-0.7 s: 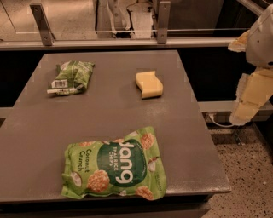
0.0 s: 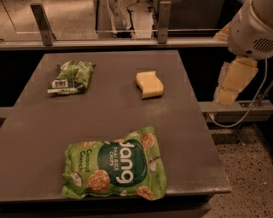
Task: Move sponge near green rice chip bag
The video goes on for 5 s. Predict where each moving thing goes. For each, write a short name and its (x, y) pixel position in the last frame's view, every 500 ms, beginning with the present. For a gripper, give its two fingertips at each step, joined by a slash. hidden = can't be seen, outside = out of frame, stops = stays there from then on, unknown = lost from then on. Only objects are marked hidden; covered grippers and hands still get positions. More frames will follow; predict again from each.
yellow sponge: (149, 85) (149, 85) (149, 85) (149, 85) (149, 85) (149, 85) (149, 82) (150, 79) (147, 72) (143, 65) (140, 69)
robot gripper with yellow fingers: (220, 103)/(215, 38) (195, 98)/(197, 43) (170, 94)/(179, 49) (151, 93)/(165, 55) (145, 97)/(161, 63) (144, 98)/(159, 67) (146, 94)/(156, 69) (148, 86)/(154, 70) (147, 79)/(150, 63) (145, 74)/(146, 54) (146, 78)/(142, 57)

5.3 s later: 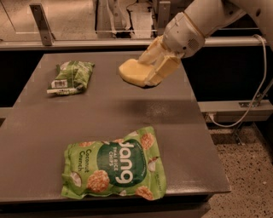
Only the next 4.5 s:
yellow sponge: (139, 74) (134, 86) (124, 95) (122, 97) (115, 101) (109, 106) (105, 110) (102, 113) (100, 111) (110, 120)
robot gripper with yellow fingers: (147, 83)/(141, 61) (145, 96)/(135, 73) (137, 104)/(126, 82) (135, 106)/(123, 83) (130, 111)/(116, 88) (126, 116)/(110, 92) (122, 120)/(105, 96) (121, 123)/(101, 98) (120, 123)/(99, 95) (136, 129)/(95, 75)

